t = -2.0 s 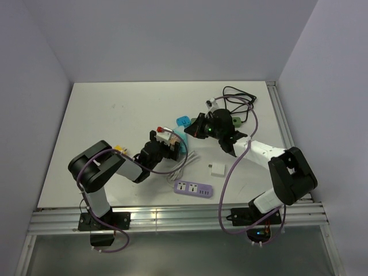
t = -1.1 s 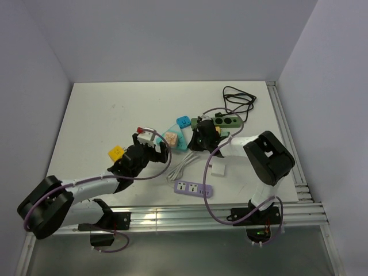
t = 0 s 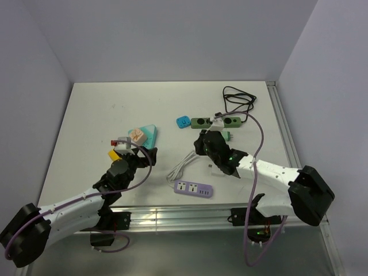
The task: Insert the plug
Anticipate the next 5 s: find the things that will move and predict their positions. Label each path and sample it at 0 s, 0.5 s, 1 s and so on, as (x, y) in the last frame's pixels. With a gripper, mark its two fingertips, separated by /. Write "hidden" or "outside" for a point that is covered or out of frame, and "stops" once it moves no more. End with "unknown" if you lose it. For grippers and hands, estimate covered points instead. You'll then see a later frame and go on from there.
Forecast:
yellow cube plug adapter: (116, 155) (116, 155) (118, 153) (118, 153) (119, 156) (120, 158) (121, 158) (125, 157) (131, 154) (137, 154) (139, 153)
robot's left gripper: (139, 148)/(156, 148) (143, 151)/(158, 150) (129, 156)/(144, 147) (109, 167)/(121, 151) (102, 164)/(112, 147) (106, 164)/(117, 148) (112, 157)/(120, 147) (115, 157)/(122, 147) (123, 154)/(130, 145) (131, 156)/(137, 147) (135, 155)/(141, 146)
robot's right gripper: (195, 142)/(196, 142) (198, 150)/(207, 151) (181, 158)/(193, 157) (177, 158)/(190, 156) (179, 161)/(191, 159) (181, 162)/(192, 160) (180, 164)/(192, 162) (172, 166)/(183, 163) (147, 165)/(161, 158) (133, 160)/(148, 154) (135, 154)/(148, 151)

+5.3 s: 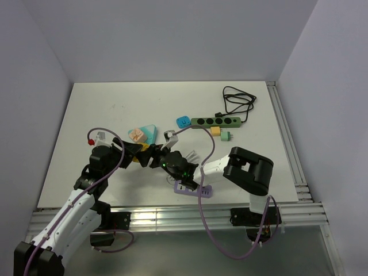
yellow cube plug adapter: (141, 153) (143, 153) (151, 153) (165, 149) (175, 147) (174, 145) (171, 147) (168, 149) (167, 149) (171, 146) (172, 148)
robot's left gripper: (136, 154)/(141, 146) (136, 155)/(145, 144) (136, 154)/(145, 145) (141, 155)/(150, 152) (151, 149)/(160, 157) (156, 147)/(166, 159) (158, 147)/(169, 160) (163, 146)/(174, 159) (166, 145)/(176, 158) (166, 141)/(177, 155) (169, 144)/(179, 158)
robot's right gripper: (136, 152)/(147, 150) (139, 153)/(150, 151) (145, 156)/(156, 154) (165, 146)/(175, 148) (172, 145)/(182, 147) (172, 142)/(182, 145) (170, 144)/(180, 147) (166, 147)/(175, 150) (166, 147)/(175, 150) (168, 146)/(179, 147) (168, 148)/(180, 148)

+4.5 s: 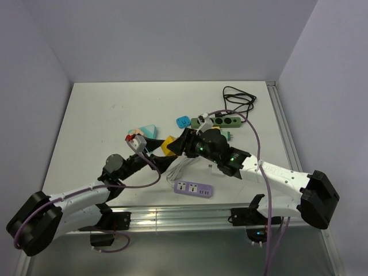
yellow cube plug adapter: (171, 146) (172, 148) (174, 149) (171, 148) (168, 147) (164, 147) (161, 147) (159, 147) (159, 152) (163, 154) (167, 158)
robot's left gripper: (166, 141)/(177, 155) (169, 144)/(179, 158) (173, 146)/(180, 156) (173, 148)/(180, 157) (164, 144)/(170, 149) (159, 147)/(160, 149) (160, 146)/(160, 148) (160, 147)/(160, 149) (159, 151)/(159, 153) (160, 151)/(162, 153) (162, 153)/(164, 159)
robot's right gripper: (168, 146)/(179, 147) (168, 148)/(180, 148) (170, 151)/(182, 149) (173, 142)/(189, 140) (182, 153)/(194, 148) (177, 159)/(183, 152) (165, 155)/(170, 149) (161, 153)/(164, 150) (161, 158)/(165, 154) (164, 160)/(170, 155) (171, 166)/(177, 159)

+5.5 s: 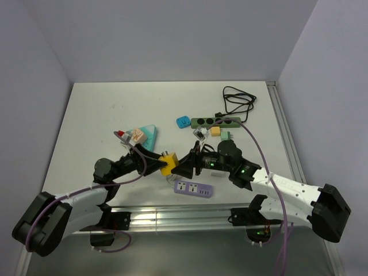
yellow cube plug adapter: (169, 163) (166, 162) (158, 157) (149, 149) (150, 147) (152, 147) (153, 148) (153, 149) (155, 151) (161, 152) (167, 152)
robot's left gripper: (167, 158)/(167, 163) (165, 157)/(165, 162) (155, 151)/(156, 156) (145, 143)/(145, 147) (145, 142)/(145, 145) (146, 143)/(146, 145) (149, 144)/(149, 145) (148, 144)/(148, 146) (149, 146)/(150, 149) (155, 148)/(155, 151) (153, 147)/(156, 150)
robot's right gripper: (172, 170)/(176, 163) (170, 169)/(174, 162) (169, 162)/(176, 153) (167, 165)/(171, 156) (158, 160)/(162, 153) (152, 154)/(155, 144) (147, 152)/(151, 145) (148, 154)/(152, 148) (151, 156)/(154, 151) (156, 157)/(162, 152) (160, 154)/(168, 149)

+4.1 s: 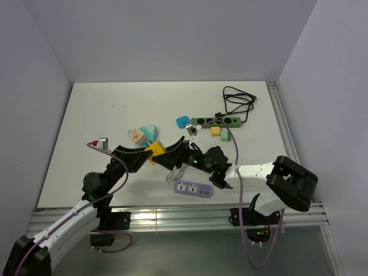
yellow cube plug adapter: (156, 152) (163, 152) (169, 152) (169, 156) (168, 160) (168, 160) (168, 159) (166, 158) (165, 157) (164, 155) (162, 153)
robot's left gripper: (151, 147)/(151, 149) (156, 147)/(156, 150) (153, 148)/(157, 152) (161, 148)/(163, 156) (167, 152)/(167, 160) (167, 151)/(168, 158) (166, 147)/(168, 153) (163, 147)/(166, 148) (157, 149)/(159, 147) (159, 152)/(162, 148) (156, 145)/(158, 144)
robot's right gripper: (152, 156)/(156, 151) (157, 156)/(163, 151) (164, 155)/(172, 149) (168, 168)/(173, 160) (165, 168)/(170, 160) (166, 167)/(171, 159) (166, 163)/(171, 156) (166, 154)/(174, 147) (173, 154)/(180, 150) (169, 148)/(177, 146) (164, 150)/(169, 149)

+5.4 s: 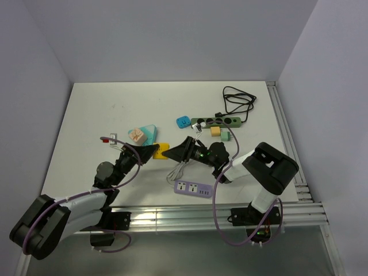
yellow cube plug adapter: (160, 151) (161, 151) (162, 151) (162, 150) (162, 150) (166, 145) (174, 133) (186, 117) (199, 111) (204, 116) (202, 117)
robot's left gripper: (155, 145)/(158, 144) (157, 147)/(160, 146) (157, 146)/(159, 145) (156, 145)/(158, 144) (157, 144)/(158, 143) (156, 141)/(159, 140) (149, 137)/(154, 135) (148, 138)/(155, 137) (147, 140)/(154, 139) (145, 141)/(153, 141) (145, 143)/(153, 142)
robot's right gripper: (162, 153)/(165, 152) (161, 158)/(164, 158) (160, 157)/(163, 156) (160, 155)/(162, 153) (160, 155)/(162, 153) (163, 152)/(166, 149) (173, 141)/(181, 140) (180, 121)/(194, 121) (194, 113)/(208, 113) (201, 117)/(214, 116) (196, 118)/(209, 117)

